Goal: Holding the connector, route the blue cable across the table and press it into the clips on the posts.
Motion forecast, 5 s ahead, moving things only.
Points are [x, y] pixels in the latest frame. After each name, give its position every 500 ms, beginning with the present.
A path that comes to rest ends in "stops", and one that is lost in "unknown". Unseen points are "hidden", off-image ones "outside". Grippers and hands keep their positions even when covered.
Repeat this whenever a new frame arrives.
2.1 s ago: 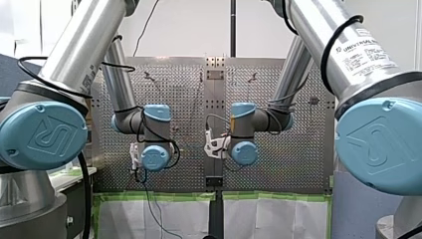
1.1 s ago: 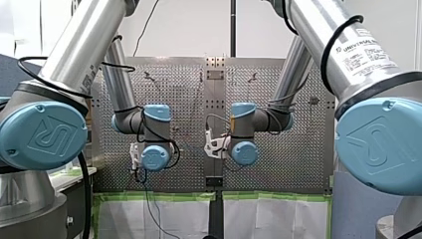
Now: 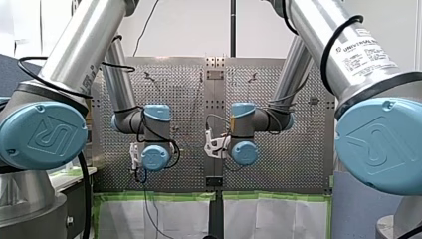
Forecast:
blue cable with connector: [162, 180] [162, 180] [162, 179] [161, 178] [160, 176] [159, 173] [159, 169] [157, 163] [152, 156] [147, 151] [143, 148]
robot's left gripper: [172, 144] [172, 144] [172, 144] [166, 145] [163, 137] [169, 134] [164, 132] [155, 122] [150, 105] [140, 88] [139, 76]
robot's right gripper: [225, 142] [225, 142] [225, 142] [226, 146] [228, 167] [219, 158] [207, 131] [197, 102] [190, 94] [188, 83] [186, 68]

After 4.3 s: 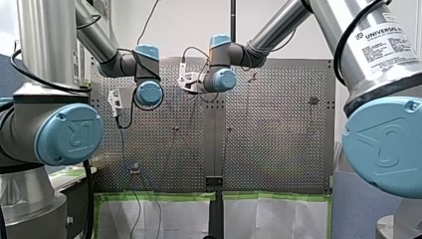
blue cable with connector: [148, 152] [145, 149] [141, 147] [137, 145] [136, 145] [136, 145] [135, 145] [136, 145] [136, 146] [138, 147] [139, 148]
robot's left gripper: [143, 96] [140, 81] [138, 70] [132, 70] [135, 75] [136, 76] [133, 81] [137, 83] [133, 86] [129, 87] [134, 84]
robot's right gripper: [188, 88] [187, 74] [185, 61] [181, 63] [185, 61] [186, 62] [189, 62] [193, 62] [192, 62] [189, 72] [191, 74]

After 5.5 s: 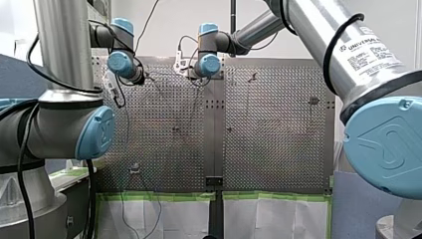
robot's left gripper: [141, 77] [150, 72] [157, 68] [158, 72] [160, 75] [159, 77] [157, 83] [157, 82] [156, 79] [155, 80] [156, 89]
robot's right gripper: [189, 75] [191, 75] [190, 75] [190, 74] [190, 74] [190, 75] [189, 75] [188, 76] [188, 77] [188, 77] [186, 85]

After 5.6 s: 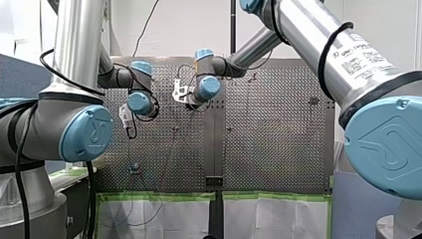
blue cable with connector: [140, 148] [141, 147] [142, 145] [144, 144] [145, 143] [146, 141] [147, 141] stops
robot's left gripper: [155, 109] [159, 122] [161, 130] [162, 131] [162, 130] [160, 122] [159, 126] [159, 129] [161, 124] [172, 125] [187, 123]
robot's right gripper: [188, 105] [191, 119] [194, 125] [197, 127] [203, 126] [207, 124] [208, 124] [211, 125] stops

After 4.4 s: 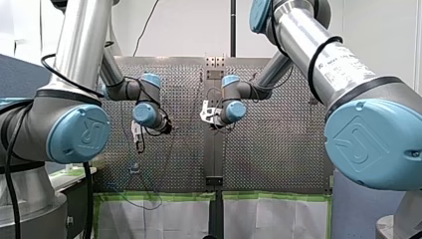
blue cable with connector: [149, 140] [150, 140] [151, 140] [152, 141] [152, 141] [152, 141] [152, 141] [152, 140] [153, 138] [155, 134] [157, 129]
robot's left gripper: [169, 126] [186, 122] [187, 126] [191, 131] [191, 133] [189, 131] [189, 130] [187, 128] [187, 126] [186, 117] [188, 104]
robot's right gripper: [213, 125] [213, 125] [213, 125] [212, 125] [212, 125] [212, 125] [213, 125] [214, 125] [214, 121] [216, 104] [218, 92]

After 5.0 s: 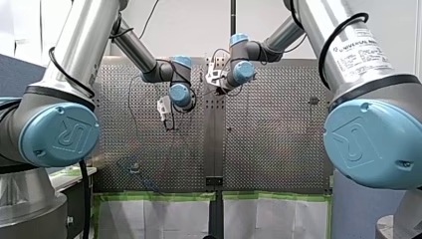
blue cable with connector: [157, 129] [158, 124] [159, 121] [159, 119] [161, 119] [163, 118] stops
robot's left gripper: [189, 104] [191, 95] [189, 80] [188, 78] [189, 78] [187, 83] [187, 84] [188, 87] [190, 82] [195, 70] [207, 63]
robot's right gripper: [218, 91] [220, 78] [219, 67] [219, 73] [221, 72] [229, 73] [234, 73] stops

